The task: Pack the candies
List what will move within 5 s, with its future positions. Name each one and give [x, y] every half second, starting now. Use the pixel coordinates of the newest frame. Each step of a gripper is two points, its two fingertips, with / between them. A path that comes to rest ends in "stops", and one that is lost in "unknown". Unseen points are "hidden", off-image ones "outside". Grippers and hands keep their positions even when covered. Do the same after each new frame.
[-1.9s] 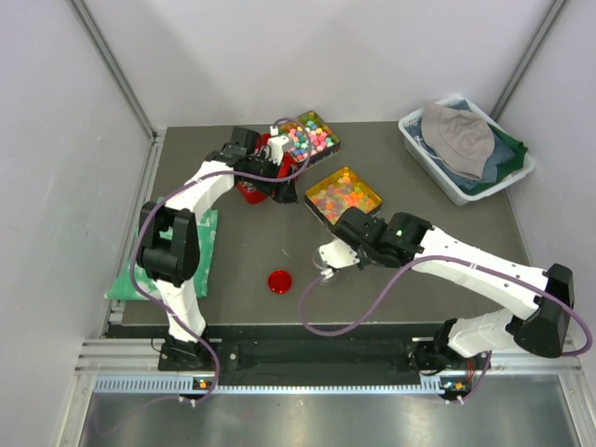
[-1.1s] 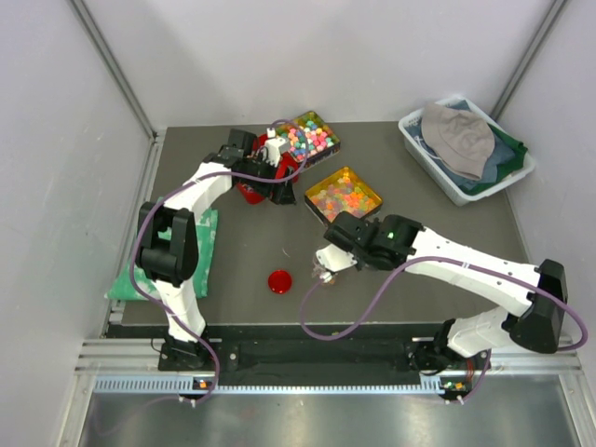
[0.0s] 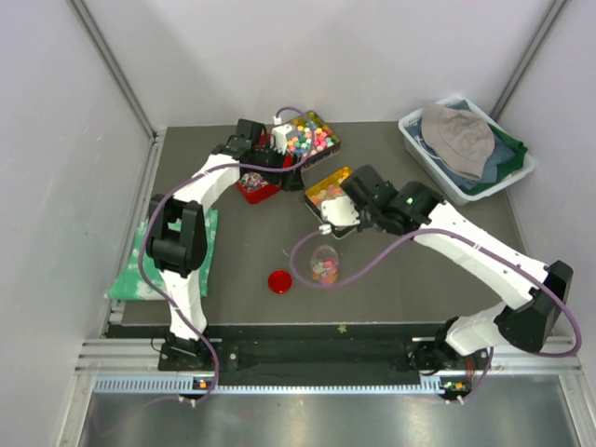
clear plastic scoop: hidden [333, 198] [332, 190] [332, 189] [334, 189] [342, 187] [350, 186] [352, 189] [350, 193] [345, 194] [342, 193]
robot's left gripper: [286, 179]/[305, 189] [315, 167]/[327, 174] [323, 174]/[336, 181] [324, 175]/[337, 182] [319, 167]/[333, 173] [301, 170]/[319, 178] [308, 181]/[324, 192] [309, 187]/[319, 194] [314, 188]/[317, 190] [317, 185]/[317, 185] [321, 180]/[321, 180]
robot's right gripper: [386, 200]/[386, 198] [378, 196]/[378, 195] [367, 190]/[368, 189] [364, 190]/[365, 189] [367, 189]/[367, 188] [384, 182]/[385, 181] [392, 180]/[393, 179] [396, 183]/[397, 181] [400, 185]/[400, 184] [396, 188]/[396, 187] [393, 182]/[392, 181]

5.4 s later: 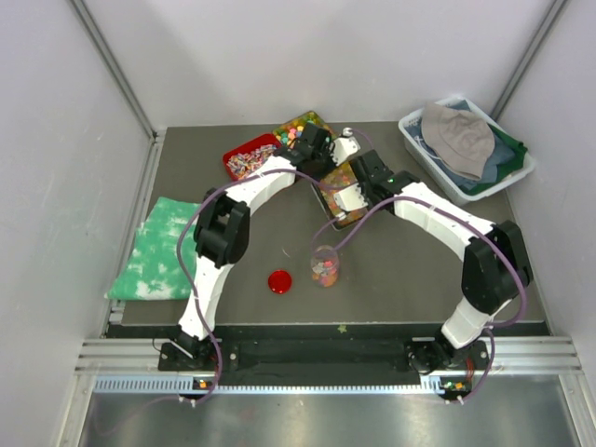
clear plastic scoop: [339, 193] [338, 191] [335, 194] [333, 193] [333, 195] [334, 200] [336, 207] [340, 214] [341, 211] [340, 206] [342, 199]
robot's left gripper: [325, 173]/[325, 173] [328, 167]/[328, 167] [328, 168]/[328, 168] [326, 169]/[326, 169] [327, 169]/[327, 169] [329, 170]/[329, 170] [329, 170]/[329, 170] [331, 172]/[331, 172] [333, 171]/[335, 173] [331, 165]/[336, 173] [319, 152]/[336, 170]
robot's right gripper: [393, 179]/[393, 178] [395, 185]/[394, 183] [390, 190]/[389, 189] [390, 195]/[389, 194] [386, 198]/[385, 197] [381, 203]/[381, 201] [374, 209]/[374, 208] [374, 214]/[374, 212] stops

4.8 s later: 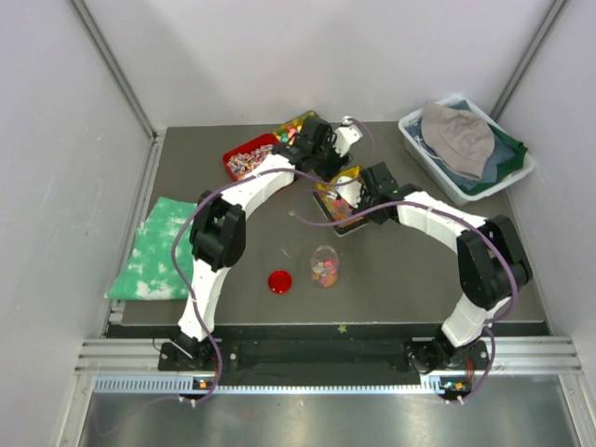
clear plastic scoop: [341, 203] [345, 190] [356, 193] [357, 227] [349, 245] [342, 251] [336, 254] [330, 257] [327, 258] stops
robot's left gripper: [326, 160]/[337, 173] [300, 149]/[321, 165] [286, 162]/[306, 176] [290, 183]/[307, 198] [289, 187]/[306, 203] [287, 193]/[304, 208] [285, 194]/[302, 210] [283, 198]/[299, 213] stops
robot's right gripper: [375, 213]/[375, 212] [378, 205]/[379, 204] [389, 211]/[389, 210] [395, 235]/[395, 233] [390, 249]/[390, 248] [387, 242]/[387, 240] [385, 243]/[384, 241] [381, 239]/[381, 237] [381, 236]/[381, 235] [378, 234]/[378, 232] [378, 233]/[377, 231]

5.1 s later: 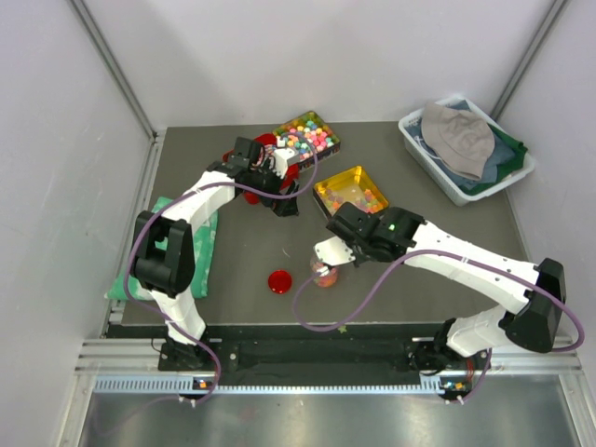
clear plastic scoop: [324, 259] [324, 259] [323, 260] [322, 259] hidden [342, 206] [341, 199] [343, 197] [350, 196] [362, 191] [367, 191]
robot's left gripper: [281, 198]/[298, 213] [280, 198]/[297, 213] [280, 198]/[297, 213] [280, 198]/[297, 213] [300, 185]/[317, 198] [324, 169]/[335, 178] [329, 173]/[341, 183] [329, 178]/[342, 187] [307, 155]/[325, 165] [313, 176]/[331, 190] [314, 181]/[327, 191]
robot's right gripper: [378, 232]/[377, 231] [379, 230]/[378, 229] [377, 230]/[376, 228] [375, 225]/[375, 224] [400, 198]/[400, 197] [385, 202]/[385, 201] [375, 196]/[376, 195] [373, 197]/[373, 196] [386, 194]/[386, 193] [402, 189]/[402, 188] [405, 188]/[406, 187]

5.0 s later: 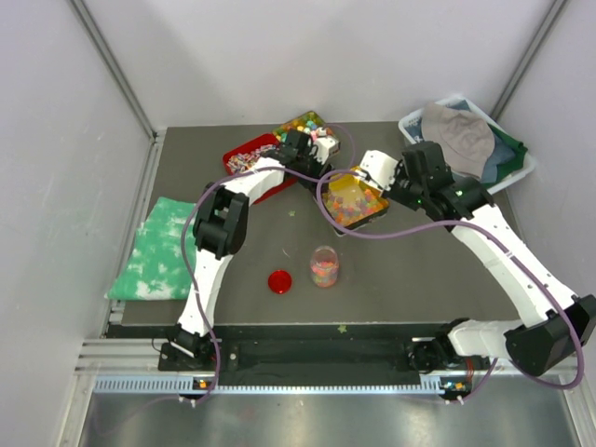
gold tin of star candies: [354, 199] [354, 199] [356, 199] [360, 198] [367, 194] [369, 184] [369, 177] [360, 177] [355, 178] [356, 185] [354, 189]
clear plastic scoop: [367, 191] [366, 195] [363, 197] [365, 196] [383, 184] [390, 173] [392, 169] [371, 176] [347, 179] [335, 183] [336, 188]
robot's left gripper: [314, 180]/[327, 191] [327, 183]/[328, 184] [332, 185]/[332, 185] [335, 184]/[335, 184] [338, 182]/[338, 182] [340, 173]/[340, 173] [341, 172]/[341, 172] [331, 168]/[331, 168] stops
robot's right gripper: [405, 188]/[406, 187] [410, 203]/[410, 201] [424, 193]/[423, 192] [422, 174]/[421, 173] [437, 167]/[437, 166] [442, 162]/[443, 161] [446, 159]/[447, 157] [437, 162]/[437, 160] [408, 171]/[408, 169] [398, 176]/[398, 175] [399, 180]/[399, 179]

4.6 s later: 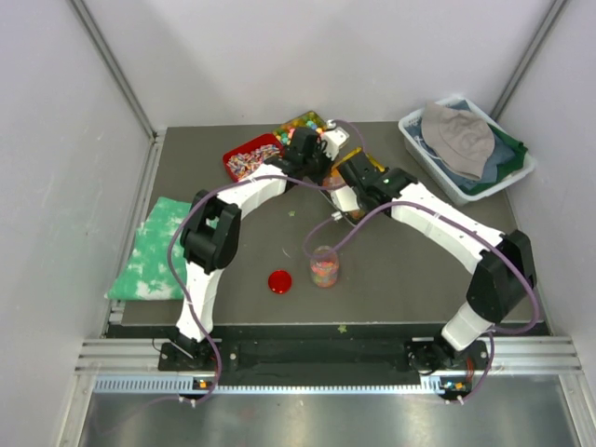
gold tin of star candies: [356, 185] [353, 190] [351, 195] [348, 198] [347, 201] [347, 202] [347, 204] [348, 205] [347, 204] stops
clear plastic scoop: [335, 185] [336, 189] [336, 193] [334, 194] [333, 195] [335, 199] [337, 204] [338, 207] [338, 210] [337, 214] [337, 216]
robot's right gripper: [399, 179]/[398, 178] [397, 180]/[397, 179] [397, 197]/[397, 195] [395, 207]/[394, 205] [391, 208]/[390, 207] [387, 202]/[386, 201] [390, 206]/[390, 205] [393, 212]/[393, 211] [386, 215]/[386, 214] [378, 221]/[378, 220] [371, 222]/[372, 221]

